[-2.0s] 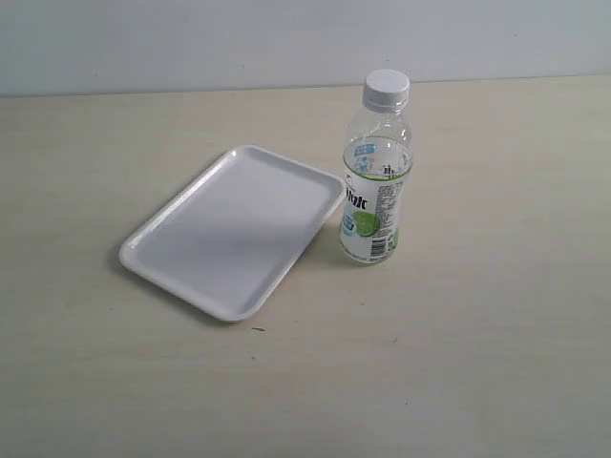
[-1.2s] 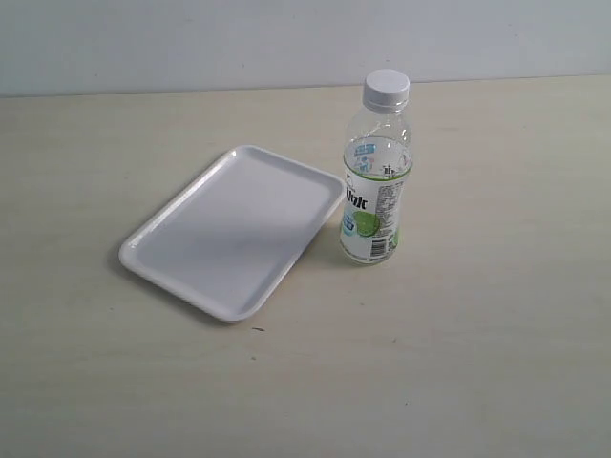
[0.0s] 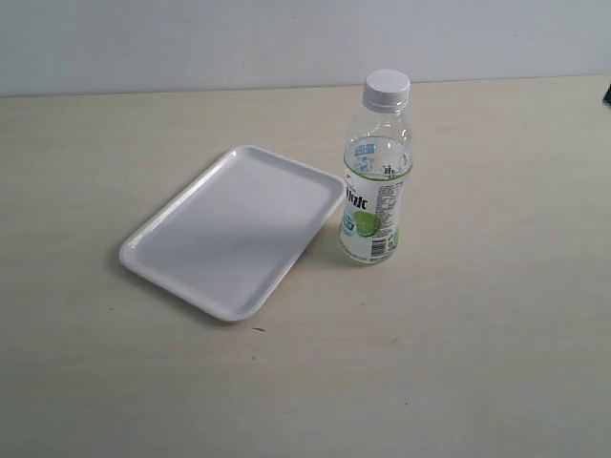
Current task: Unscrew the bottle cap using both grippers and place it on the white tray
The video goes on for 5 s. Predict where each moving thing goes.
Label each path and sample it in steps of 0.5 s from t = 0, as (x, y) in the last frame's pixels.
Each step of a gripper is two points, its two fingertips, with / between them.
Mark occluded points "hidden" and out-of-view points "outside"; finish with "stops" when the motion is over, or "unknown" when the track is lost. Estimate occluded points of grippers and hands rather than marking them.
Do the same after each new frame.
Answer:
robot's right gripper: outside (519, 197)/(520, 197) (448, 236)/(503, 219) (406, 241)/(455, 205) (501, 199)/(520, 196) outside (570, 187)/(570, 187) (435, 227)/(449, 214) (391, 230)/(438, 188) (375, 226)/(416, 184) (364, 229)/(404, 182)

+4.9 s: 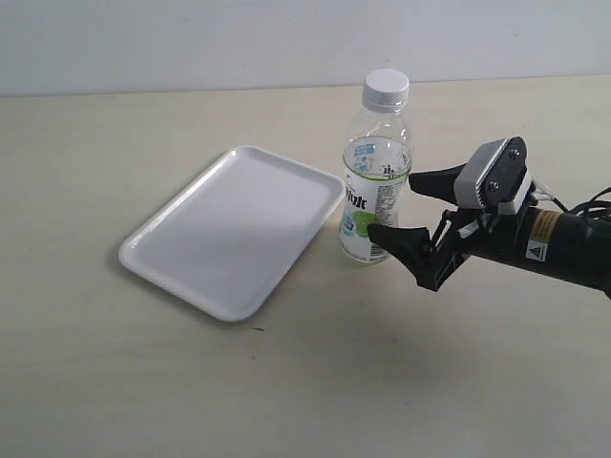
robot's left gripper: outside outside outside outside outside outside outside outside outside outside/(94, 0) (274, 56)/(275, 57)
robot's right gripper: (366, 226)/(406, 179) (357, 232)/(393, 183) (338, 230)/(373, 179) (342, 227)/(377, 183) (344, 223)/(374, 186) (345, 220)/(373, 188) (342, 228)/(367, 193) (341, 231)/(366, 195) (341, 233)/(365, 196) (341, 236)/(364, 197) (340, 238)/(362, 199)

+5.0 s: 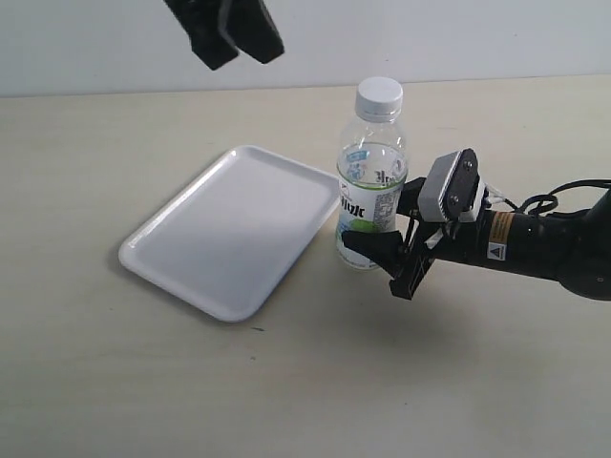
robot's left gripper: (274, 56)/(275, 57) (371, 39)/(371, 40) (361, 44)/(362, 44) (360, 35)/(373, 82) (359, 63)/(367, 119) (366, 76)/(373, 130) (371, 90)/(377, 132) (366, 91)/(382, 129) (360, 99)/(393, 123) (358, 95)/(397, 123) (361, 71)/(394, 108)

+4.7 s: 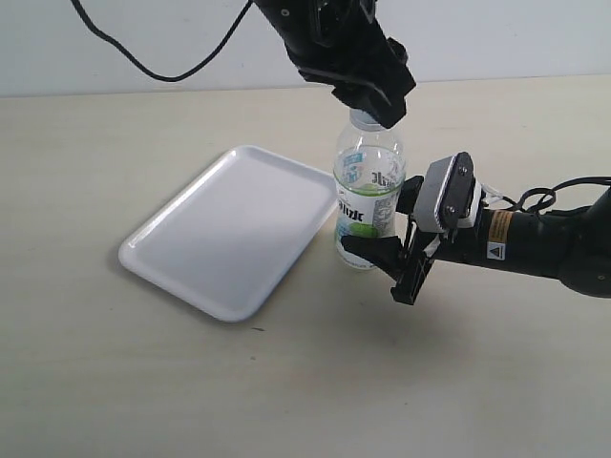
robot's left gripper: (357, 92)/(395, 124) (364, 58)/(385, 105) (376, 56)/(367, 114) (371, 77)/(356, 133) (378, 84)/(361, 141) (377, 92)/(365, 141) (376, 93)/(365, 139) (363, 94)/(374, 136) (356, 104)/(391, 132) (353, 98)/(412, 138) (370, 5)/(399, 84)

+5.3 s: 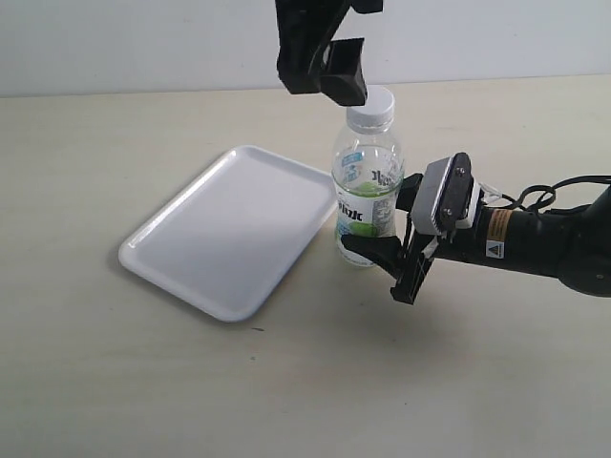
robot's left gripper: (369, 12)/(353, 101) (373, 49)/(350, 130) (378, 64)/(357, 138) (382, 67)/(362, 141) (381, 69)/(364, 143) (375, 80)/(356, 152) (370, 93)/(360, 139) (363, 94)/(368, 138) (375, 108)/(404, 139) (375, 83)/(406, 114) outside

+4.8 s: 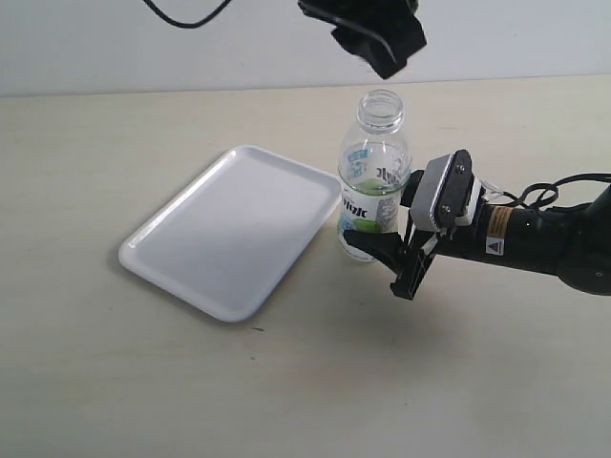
clear plastic bottle with lime label: (373, 178) (373, 178) (372, 177) (372, 177) (372, 177) (376, 174) (384, 169) stops
robot's left gripper: (367, 41)/(396, 76) (230, 57)/(258, 86) (212, 180)/(234, 206) (226, 215)/(246, 239) (219, 220)/(250, 258) (202, 152)/(203, 154) (184, 77)/(185, 78) (175, 87)/(176, 88) (177, 82)/(178, 83) (175, 73)/(175, 73) (153, 101)/(154, 101)
robot's right gripper: (345, 238)/(366, 194) (345, 237)/(366, 194) (345, 237)/(366, 194) (345, 237)/(366, 194) (345, 237)/(366, 194) (346, 235)/(369, 194) (351, 224)/(377, 193) (347, 231)/(375, 195) (361, 212)/(403, 161) (365, 228)/(402, 175) (382, 187)/(430, 136)

